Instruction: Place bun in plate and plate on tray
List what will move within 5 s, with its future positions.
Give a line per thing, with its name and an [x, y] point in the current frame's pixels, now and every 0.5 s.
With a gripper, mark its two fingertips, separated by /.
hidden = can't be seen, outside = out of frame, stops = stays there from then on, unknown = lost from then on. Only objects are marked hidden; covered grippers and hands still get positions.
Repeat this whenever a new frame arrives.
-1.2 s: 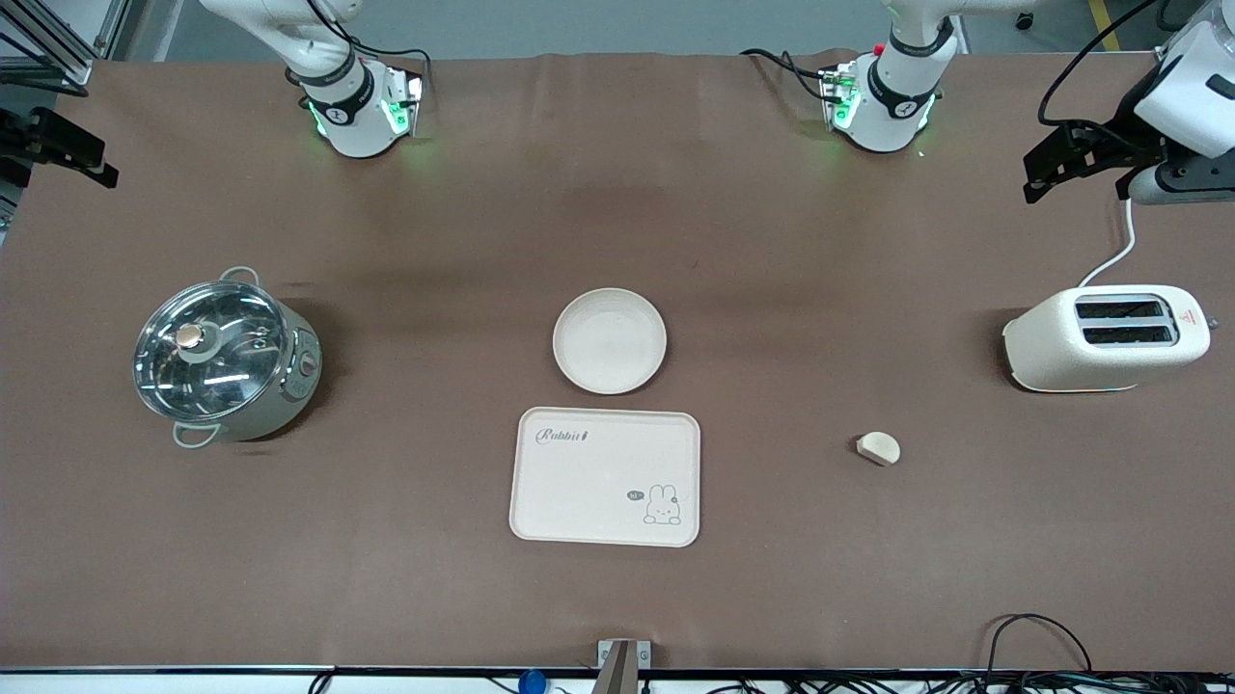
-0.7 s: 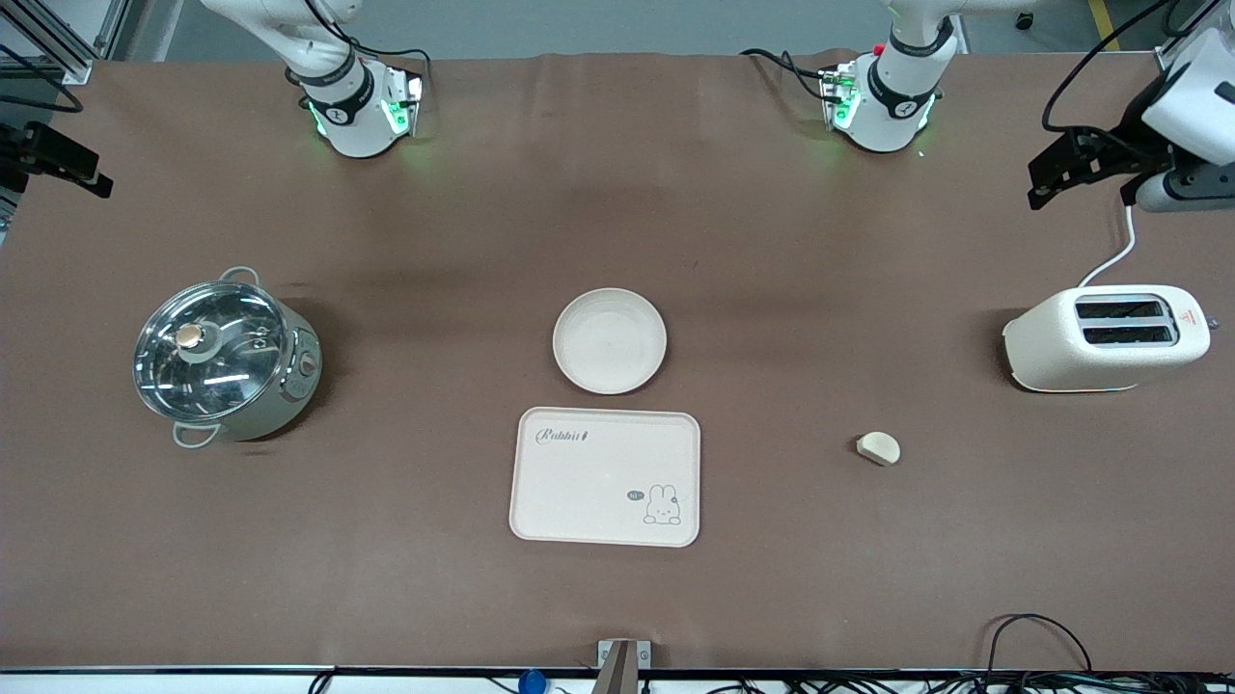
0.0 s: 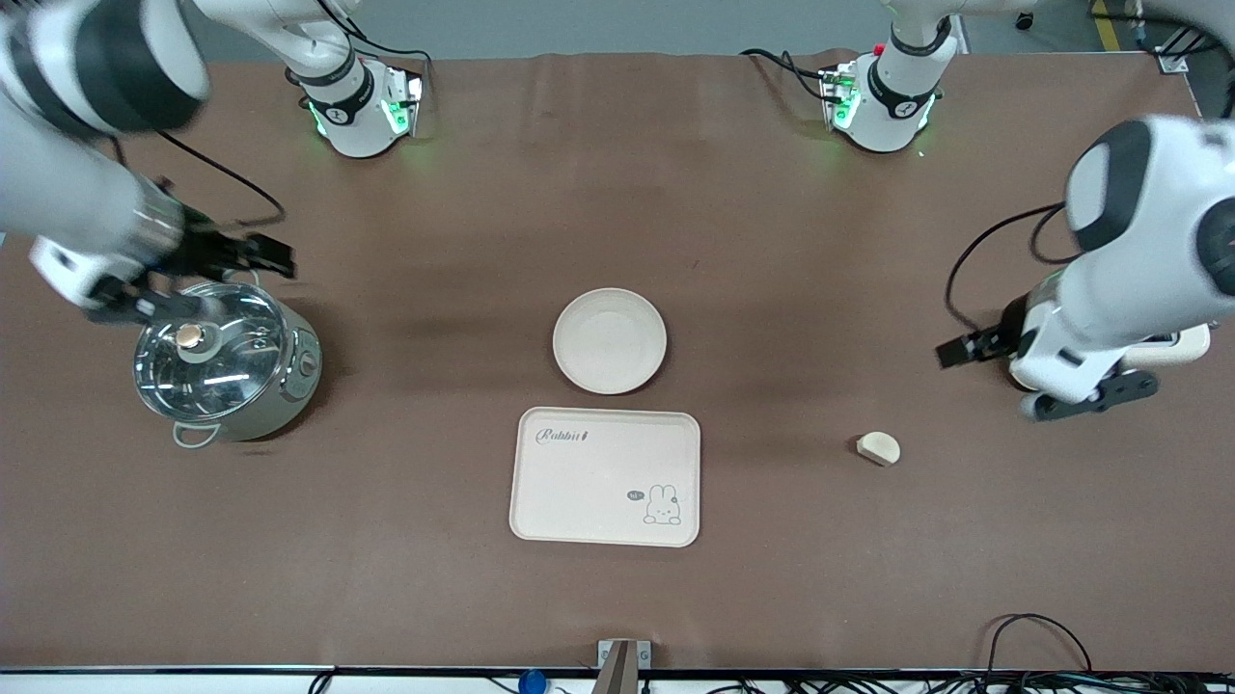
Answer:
small white bun: [878, 447] [878, 447] [878, 447] [842, 439] [805, 430] hidden hidden hidden [625, 375] [622, 445] [621, 492]
round cream plate: [610, 341] [610, 341] [610, 341] [610, 341] [610, 341] [610, 341] [608, 342] [601, 341] [596, 372] [590, 441] [588, 487]
robot's left gripper: [948, 358]/[1014, 342] [880, 431]/[922, 398] [863, 465]/[892, 427] [864, 457]/[874, 443] [740, 417]/[748, 407] [642, 356]/[651, 344] [611, 348]/[633, 317] [655, 375]/[689, 330] [812, 382]/[868, 346] [1006, 319]/[1084, 304] [1046, 250]/[1129, 244]
robot's right gripper: [222, 274]/[288, 270] [373, 329]/[422, 328] [454, 325]/[504, 328] [502, 320]/[550, 325] [523, 321]/[568, 328] [536, 329]/[567, 334] [549, 332]/[556, 333] [551, 330]/[553, 330] [543, 343]/[545, 343] [545, 430]/[547, 430] [537, 462]/[539, 462]

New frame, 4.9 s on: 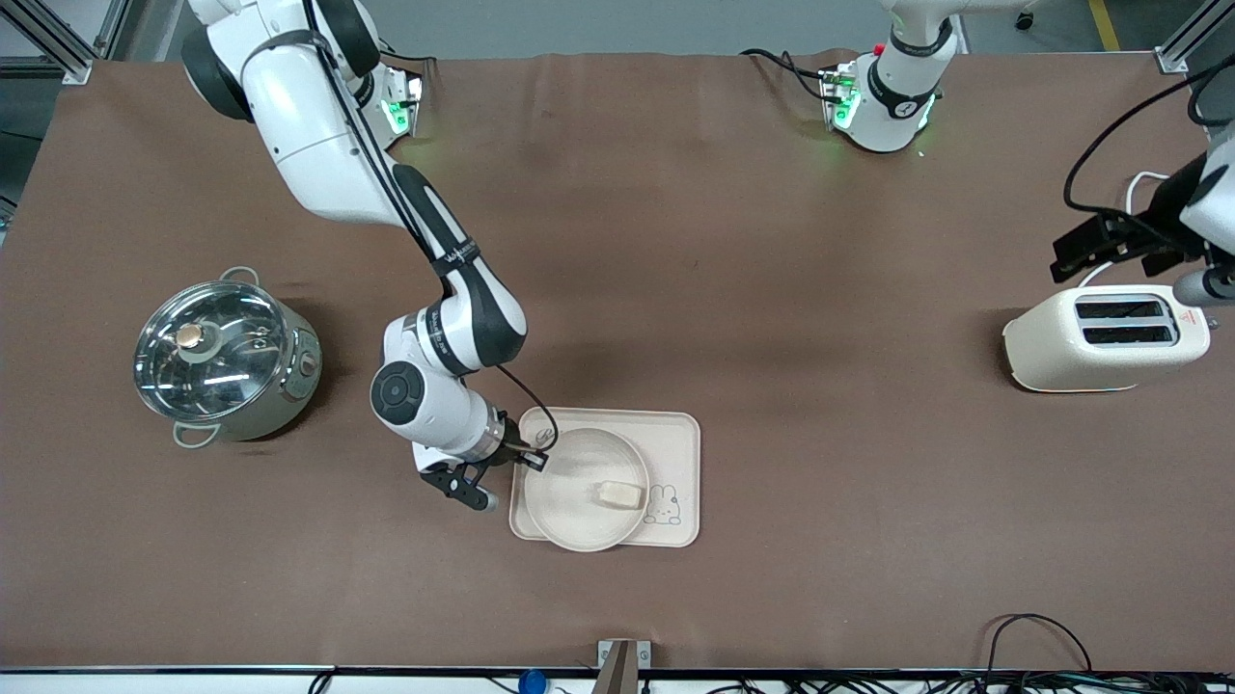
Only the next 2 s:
robot's left gripper: [1055, 275]/[1139, 268] [1030, 214]/[1114, 210] stops
robot's right gripper: [536, 461]/[537, 461] [546, 451]/[547, 452] [538, 442]/[557, 450] [482, 391]/[531, 414] [297, 301]/[359, 330]

